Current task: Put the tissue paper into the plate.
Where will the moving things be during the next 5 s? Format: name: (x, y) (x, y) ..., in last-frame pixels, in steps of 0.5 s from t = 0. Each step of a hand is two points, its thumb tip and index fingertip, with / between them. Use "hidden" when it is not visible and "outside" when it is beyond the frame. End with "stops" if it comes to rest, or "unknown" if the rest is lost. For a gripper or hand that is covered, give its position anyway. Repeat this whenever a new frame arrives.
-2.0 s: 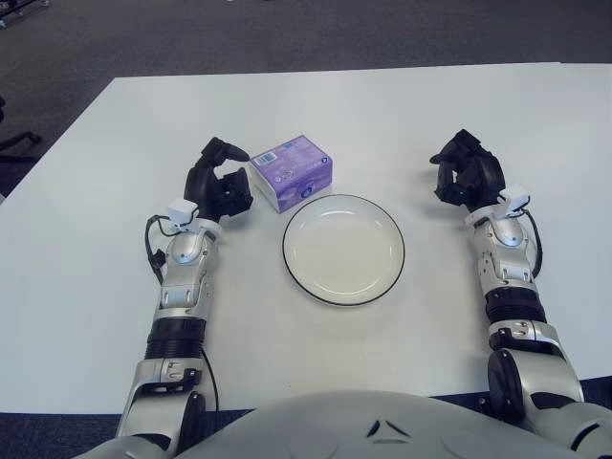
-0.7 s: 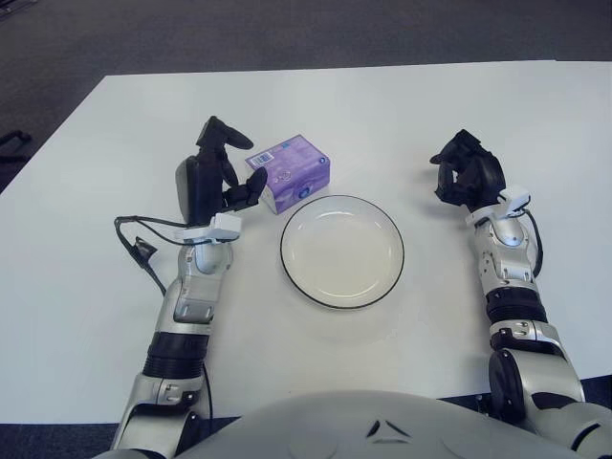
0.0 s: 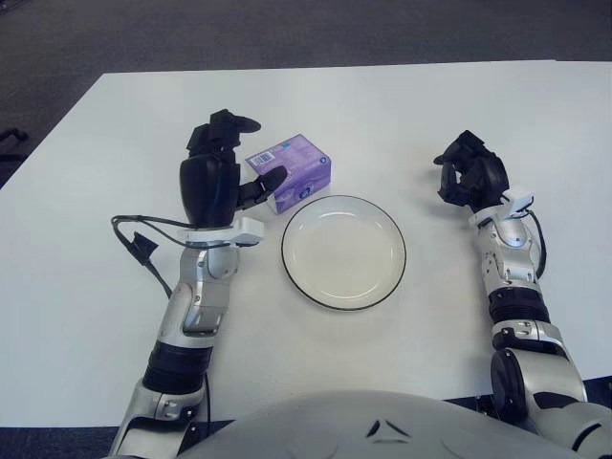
purple tissue pack: (289, 172) (293, 171) (298, 169) (304, 167) (299, 168) (298, 167) (297, 166) (295, 164) (293, 160) (290, 155) (286, 151)
left robot hand: (285, 168)/(260, 127) (301, 177)/(270, 109) (317, 184)/(286, 108) (323, 186)/(296, 125) (341, 167)/(317, 104) (340, 163)/(315, 100) (339, 159)/(314, 96) (338, 156)/(317, 96) (333, 161)/(313, 113) (327, 159)/(310, 116) (323, 155)/(306, 114)

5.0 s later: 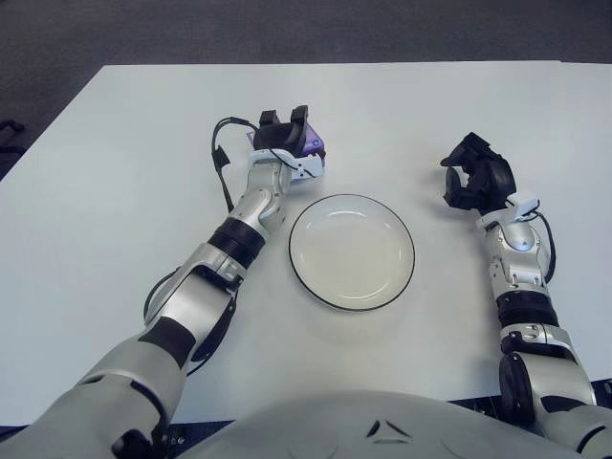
purple tissue pack: (286, 151) (284, 148) (281, 146) (279, 146) (259, 149) (252, 142) (273, 129) (302, 145) (333, 177) (359, 207) (378, 225)
left robot hand: (323, 155)/(306, 114) (321, 151)/(302, 111) (317, 151)/(304, 117) (312, 153)/(305, 119) (290, 161)/(289, 124) (286, 164)/(288, 120) (303, 164)/(314, 112) (319, 185)/(342, 133) (331, 217)/(371, 168) (350, 244)/(402, 205) (362, 260)/(421, 226)

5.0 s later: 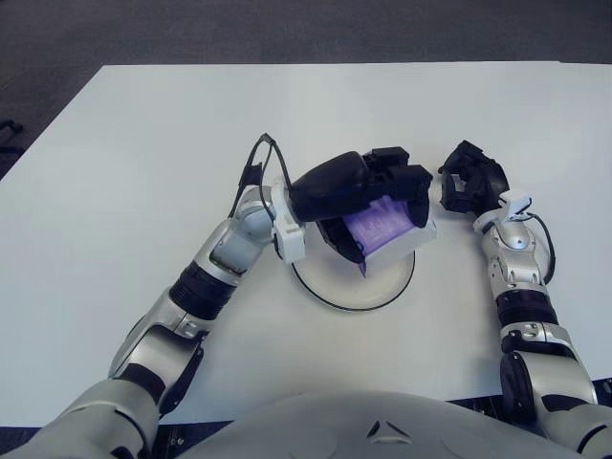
purple tissue pack: (378, 225) (372, 230) (366, 235) (365, 238) (363, 239) (359, 240) (355, 246) stops
left robot hand: (362, 260)/(421, 226) (358, 263)/(414, 229) (353, 265)/(407, 231) (352, 267)/(406, 234) (354, 270)/(404, 234) (359, 276)/(412, 224) (350, 277)/(424, 214) (346, 277)/(432, 202) (338, 269)/(424, 185) (312, 234)/(381, 134) (283, 208)/(329, 113)

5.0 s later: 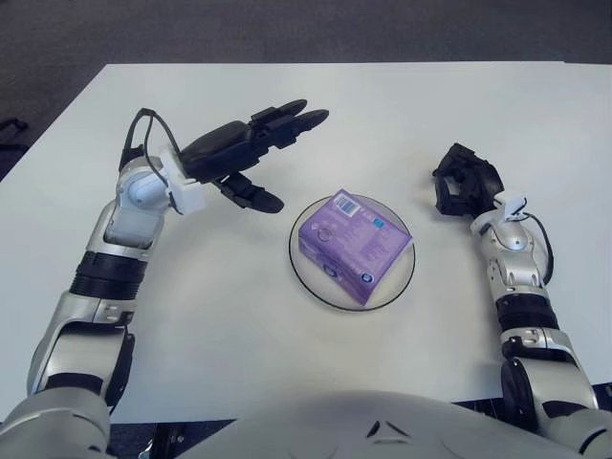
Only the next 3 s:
left robot hand: (283, 208)/(329, 113) (270, 185)/(293, 109) (257, 163)/(257, 105) (240, 155)/(242, 122) (224, 148)/(228, 140) stops

